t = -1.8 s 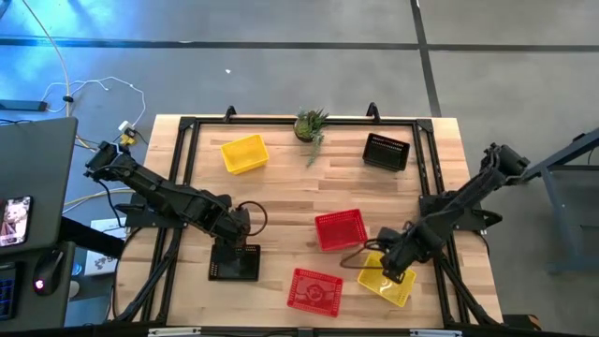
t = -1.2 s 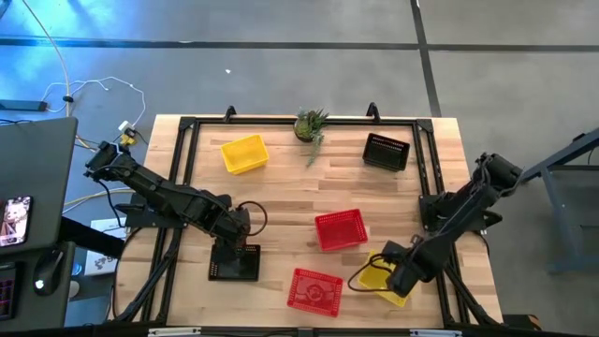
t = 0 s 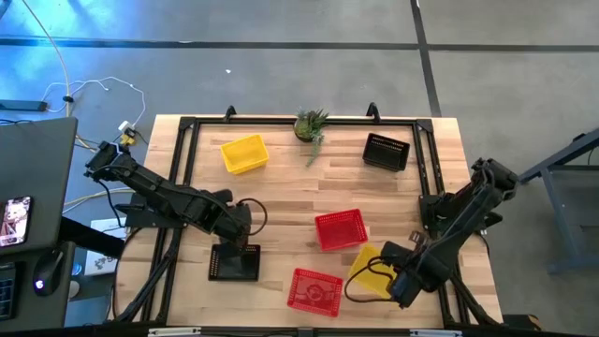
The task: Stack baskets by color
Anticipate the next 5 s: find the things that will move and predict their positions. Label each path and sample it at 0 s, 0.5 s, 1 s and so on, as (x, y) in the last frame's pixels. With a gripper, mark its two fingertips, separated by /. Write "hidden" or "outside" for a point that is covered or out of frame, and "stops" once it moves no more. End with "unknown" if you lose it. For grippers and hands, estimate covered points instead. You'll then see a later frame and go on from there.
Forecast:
yellow plastic basket: (375, 271) (361, 249) (347, 224) (332, 208) (318, 192) (316, 174) (314, 171) (312, 169) (311, 170) (309, 169) (297, 162)
robot's left gripper: (236, 223)/(237, 232) (240, 211)/(243, 220) (251, 192)/(256, 199) (272, 180)/(277, 187) (278, 172)/(283, 178) (287, 165)/(292, 171) (287, 154)/(293, 160) (290, 153)/(295, 159) (292, 155)/(294, 158) (291, 160)/(291, 160) (279, 151)/(279, 151)
robot's right gripper: (401, 262)/(401, 262) (386, 238)/(386, 238) (371, 211)/(371, 211) (352, 196)/(352, 196) (336, 182)/(336, 182) (339, 164)/(339, 164) (332, 163)/(332, 163) (329, 166)/(329, 166) (328, 167)/(328, 167) (327, 168)/(328, 165) (328, 161)/(333, 153)

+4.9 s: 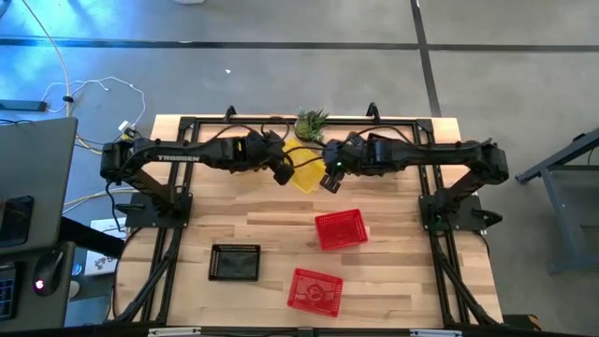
yellow plastic basket: (301, 166) (279, 147) (257, 134) (244, 135) (238, 139) (241, 145) (243, 148) stops
robot's left gripper: (283, 155)/(283, 155) (258, 135)/(258, 135) (242, 135)/(242, 135) (229, 143)/(229, 143) (222, 151)/(222, 151) (225, 156)/(225, 156) (226, 158)/(226, 158) (222, 154)/(226, 152) (221, 149)/(226, 148) (217, 151)/(222, 152) (222, 154)/(227, 156)
robot's right gripper: (326, 164)/(331, 156) (341, 153)/(346, 145) (354, 146)/(360, 139) (357, 144)/(363, 137) (360, 146)/(366, 139) (360, 146)/(366, 138) (360, 146)/(366, 138) (363, 147)/(369, 140) (363, 147)/(369, 140) (363, 147)/(369, 140) (359, 161)/(365, 154)

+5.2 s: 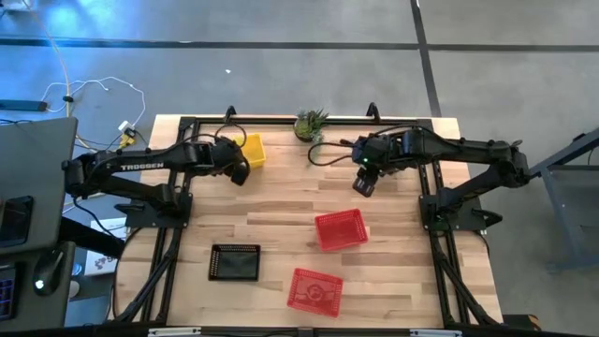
red plastic basket: (315, 292) (315, 292) (315, 292) (315, 292) (315, 292) (315, 292) (316, 293) (319, 293) (320, 281) (329, 247) (337, 234)
robot's left gripper: (229, 161)/(234, 163) (240, 186)/(243, 190) (242, 209)/(244, 213) (241, 215)/(243, 219) stops
robot's right gripper: (359, 173)/(364, 166) (363, 199)/(365, 191) (350, 226)/(352, 217) (342, 265)/(343, 255) (342, 282)/(342, 271) (333, 284)/(333, 274) (333, 282)/(333, 274) (331, 275)/(331, 274) (332, 262)/(332, 262) (344, 226)/(344, 226) (350, 214)/(350, 214)

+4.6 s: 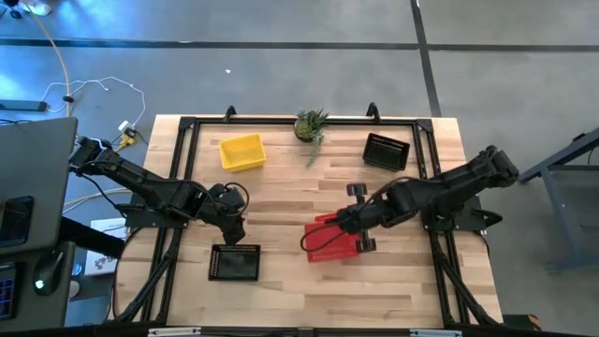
red plastic basket: (331, 241) (338, 233) (345, 225) (350, 220) (346, 223) (342, 226) stops
robot's left gripper: (242, 215)/(244, 219) (242, 215)/(244, 219) (242, 215)/(244, 219) (242, 215)/(244, 219) (242, 215)/(244, 219) (242, 215)/(244, 220) (242, 215)/(244, 220) (241, 218)/(243, 223) (239, 223)/(240, 231) (230, 241)/(230, 251) (223, 239)/(223, 249)
robot's right gripper: (346, 221)/(346, 221) (352, 214)/(352, 214) (358, 208)/(358, 208) (364, 200)/(364, 200) (356, 199)/(356, 199) (354, 209)/(354, 209) (354, 212)/(354, 212) (354, 211)/(353, 207) (353, 213)/(353, 206) (349, 218)/(349, 211) (347, 222)/(347, 214)

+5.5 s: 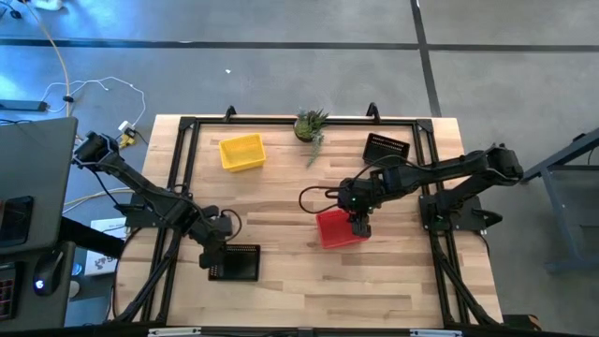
black plastic basket: (234, 262) (233, 262) (244, 264) (262, 256) (269, 243) (268, 231) (266, 228) (270, 235) (275, 239) (279, 241) (281, 241)
robot's left gripper: (223, 240)/(223, 250) (222, 242)/(222, 250) (231, 252)/(231, 252) (251, 249)/(251, 249) (259, 225)/(259, 225) (252, 223)/(252, 223) (248, 219)/(248, 219) (254, 224)/(254, 224) (259, 228)/(259, 228) (265, 228)/(265, 228) (268, 228)/(268, 229)
robot's right gripper: (347, 222)/(347, 214) (347, 221)/(347, 213) (337, 221)/(337, 213) (324, 231)/(323, 222) (304, 227)/(302, 216) (298, 206)/(297, 195) (292, 204)/(291, 194) (289, 224)/(287, 214) (286, 227)/(284, 218) (288, 226)/(287, 219) (289, 222)/(289, 222)

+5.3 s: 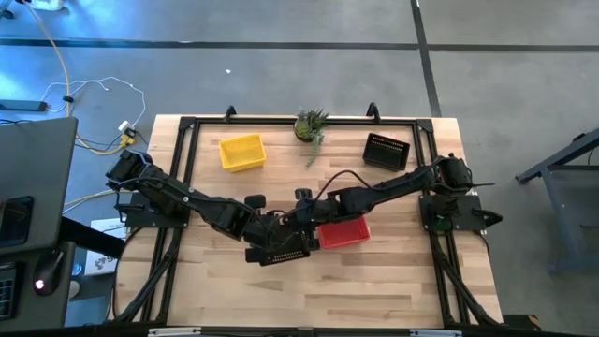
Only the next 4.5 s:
black plastic basket: (283, 242) (285, 240) (294, 235) (298, 221) (316, 190) (338, 154) (361, 142) (375, 139) (381, 142) (385, 145)
robot's left gripper: (268, 229)/(268, 231) (268, 227)/(268, 236) (266, 225)/(267, 234) (259, 222)/(259, 230) (255, 207)/(256, 216) (252, 207)/(253, 216) (253, 205)/(255, 214) (265, 202)/(266, 210) (273, 200)/(272, 208) (273, 201)/(272, 209)
robot's right gripper: (289, 223)/(289, 223) (294, 222)/(294, 222) (300, 217)/(300, 217) (310, 205)/(310, 205) (318, 182)/(318, 182) (356, 146)/(356, 146) (378, 134)/(378, 134) (390, 133)/(390, 133) (398, 133)/(398, 133) (405, 139)/(405, 139)

